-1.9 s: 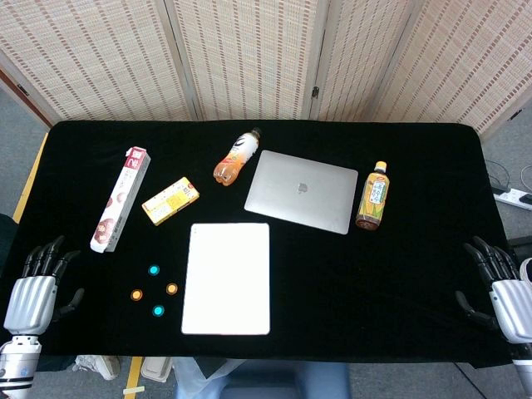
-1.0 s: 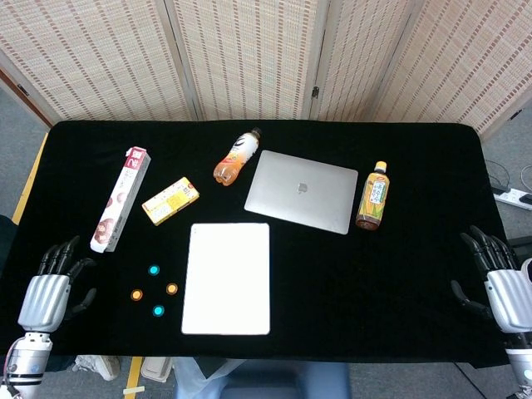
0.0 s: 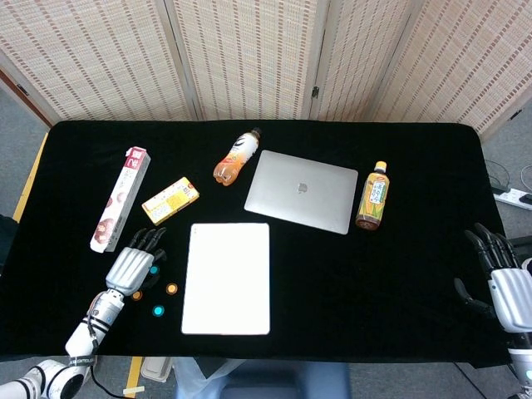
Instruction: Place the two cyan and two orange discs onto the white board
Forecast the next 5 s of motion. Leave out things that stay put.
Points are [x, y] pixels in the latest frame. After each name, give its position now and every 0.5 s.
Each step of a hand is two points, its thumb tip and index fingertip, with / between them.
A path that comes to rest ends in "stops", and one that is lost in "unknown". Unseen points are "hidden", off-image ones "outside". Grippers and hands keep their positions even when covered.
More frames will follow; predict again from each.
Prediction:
cyan disc: [154, 270] [154, 270] [154, 270] [155, 271] [166, 265] [196, 259] [206, 260] stops
left robot hand: [158, 276]/[165, 259] [153, 276]/[157, 263] [152, 275]/[155, 263] [152, 276]/[155, 264] [162, 270]/[165, 259] [189, 265]/[195, 253] [184, 271]/[192, 257] [167, 289]/[176, 274] [153, 309]/[161, 295] [152, 316]/[160, 303] [154, 318]/[161, 306]
right robot hand: [456, 279]/[465, 231] [455, 278]/[464, 230] [456, 279]/[465, 231] [457, 280]/[467, 232] [461, 281]/[472, 233] [466, 281]/[478, 232] [461, 279]/[472, 231] [455, 278]/[464, 231] [451, 279]/[459, 232] stops

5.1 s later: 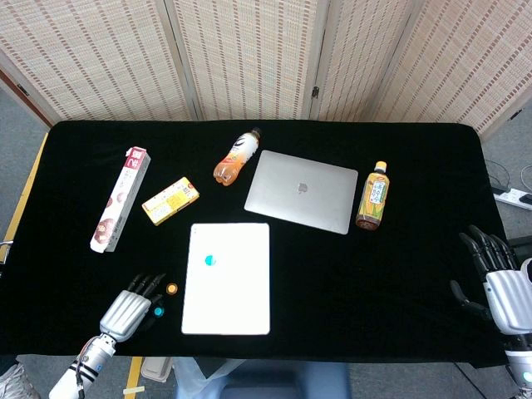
cyan disc: [158, 311] [158, 311] [155, 308] [170, 291] [196, 270] [198, 261] stops
left robot hand: [155, 318]/[161, 306] [155, 317]/[160, 305] [152, 314]/[158, 303] [166, 297]/[174, 284] [193, 276]/[199, 263] [194, 267]/[200, 254] [194, 267]/[204, 249] [180, 274]/[189, 258] [167, 293]/[175, 279] [168, 296]/[175, 283] [173, 293]/[180, 281]
right robot hand: [452, 282]/[460, 234] [452, 282]/[460, 234] [452, 282]/[460, 234] [456, 282]/[465, 234] [460, 283]/[471, 234] [460, 283]/[471, 234] [460, 283]/[471, 234] [458, 282]/[467, 233] stops

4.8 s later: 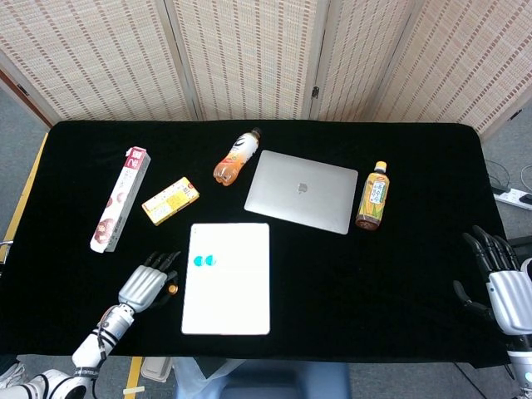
orange disc: [173, 288] [183, 284] [191, 281] [194, 286] stops
orange disc: hidden hidden hidden [136, 295] [136, 295] hidden [136, 295] [136, 295] [136, 295] [140, 292] [162, 284]
left robot hand: [170, 295]/[175, 283] [179, 290]/[186, 278] [188, 288]/[195, 275] [191, 292]/[199, 278] [186, 291]/[196, 273] [155, 289]/[164, 268] [137, 302]/[144, 282] [136, 303]/[141, 287] [137, 303]/[141, 288] [139, 299]/[143, 286] [161, 291]/[166, 278]

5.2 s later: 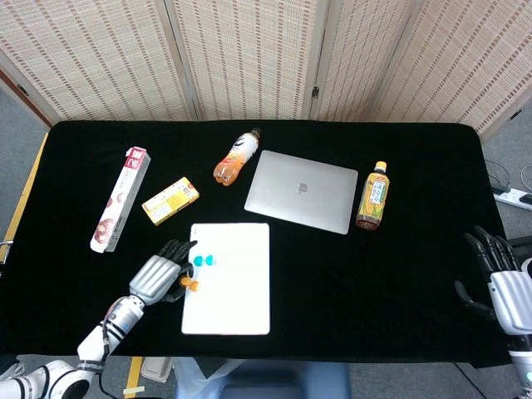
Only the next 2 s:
orange disc: [185, 281] [210, 287] [214, 288] stops
left robot hand: [183, 288]/[190, 275] [207, 294]/[215, 282] [211, 294]/[219, 281] [193, 279]/[204, 256] [171, 262]/[182, 233]

